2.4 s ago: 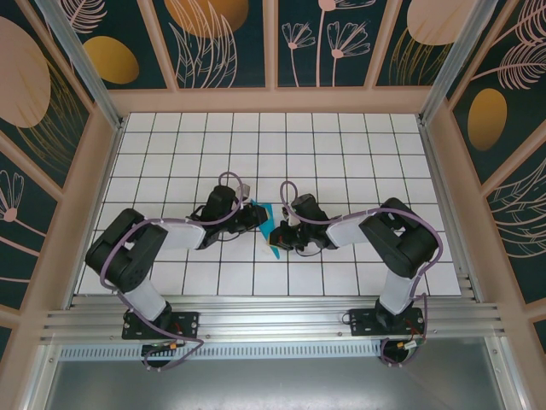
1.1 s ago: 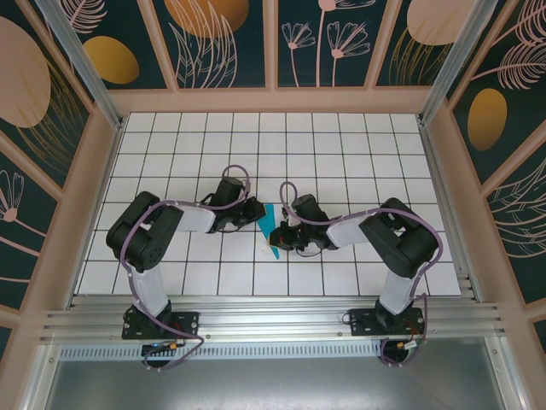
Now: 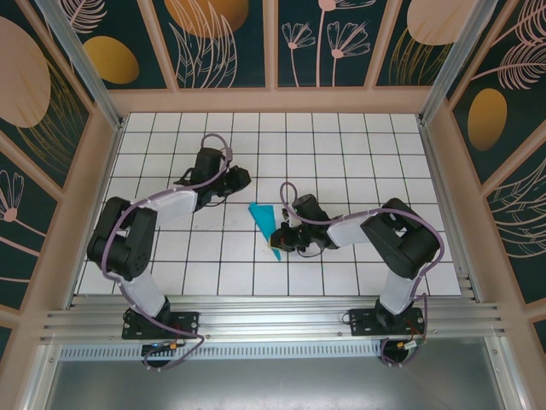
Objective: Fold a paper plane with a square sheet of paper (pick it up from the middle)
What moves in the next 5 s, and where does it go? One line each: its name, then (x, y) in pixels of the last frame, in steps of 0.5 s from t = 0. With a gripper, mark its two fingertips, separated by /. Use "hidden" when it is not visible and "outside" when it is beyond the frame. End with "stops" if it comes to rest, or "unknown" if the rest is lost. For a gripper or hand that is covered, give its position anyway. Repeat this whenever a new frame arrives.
robot's left gripper: (246, 180)/(249, 178) (265, 211)/(266, 210) (261, 217)/(263, 216) (261, 218)/(262, 217) (262, 218)/(262, 217) (262, 218)/(263, 217) (262, 218)/(263, 217) (262, 218)/(263, 217) (261, 217)/(266, 214) (263, 213)/(268, 209) (264, 223)/(269, 220)
robot's right gripper: (270, 245)/(271, 245) (271, 245)/(271, 245) (270, 245)/(271, 245) (262, 226)/(262, 226) (267, 238)/(268, 239) (274, 251)/(276, 251) (277, 262)/(279, 262) (270, 242)/(272, 243) (272, 247)/(272, 247) stops

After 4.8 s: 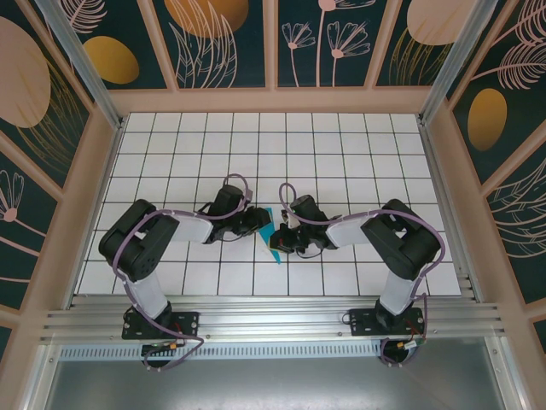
robot's left gripper: (265, 223)/(271, 220) (262, 221)/(268, 218) (251, 210)/(258, 206) (242, 199)/(251, 195) (239, 209)/(252, 205) (250, 216)/(266, 214) (251, 221)/(267, 218) (255, 221)/(267, 219) (252, 218)/(253, 218) (246, 218)/(246, 218) (245, 219)/(246, 219)
robot's right gripper: (270, 247)/(270, 247) (270, 247)/(270, 247) (270, 247)/(270, 247) (270, 246)/(271, 246) (292, 214)/(300, 218) (304, 222)/(314, 228) (300, 226)/(310, 231) (296, 228)/(306, 233) (284, 228)/(294, 232) (265, 231)/(274, 234) (260, 233)/(270, 235)

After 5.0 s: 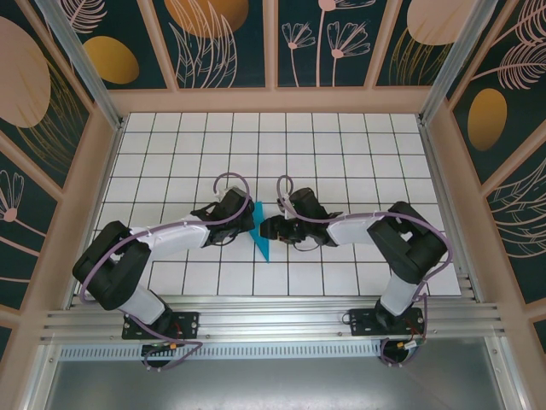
blue folded paper plane: (258, 226) (258, 226) (259, 226) (265, 221) (278, 207) (283, 202) stops
robot's left gripper: (245, 219)/(246, 219) (246, 219)/(247, 219) (245, 219)/(247, 219) (240, 210)/(252, 206) (216, 212)/(230, 205) (214, 211)/(229, 204) (216, 214)/(231, 207) (216, 215)/(231, 207) (212, 209)/(229, 201) (192, 204)/(212, 194) (149, 206)/(178, 190)
robot's right gripper: (260, 233)/(270, 235) (256, 234)/(266, 235) (257, 237)/(263, 238) (268, 227)/(268, 227) (287, 204)/(289, 204) (287, 210)/(291, 210) (286, 211)/(292, 211) (285, 210)/(292, 210) (281, 189)/(296, 190) (346, 167)/(376, 178) (375, 197)/(403, 206)

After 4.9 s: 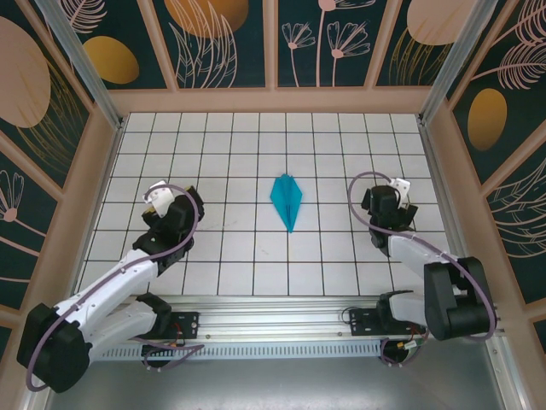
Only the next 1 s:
robot's left gripper: (156, 207)/(186, 191) (131, 206)/(160, 190) (132, 204)/(161, 190)
robot's right gripper: (377, 193)/(406, 204) (363, 183)/(390, 187) (370, 182)/(398, 185)

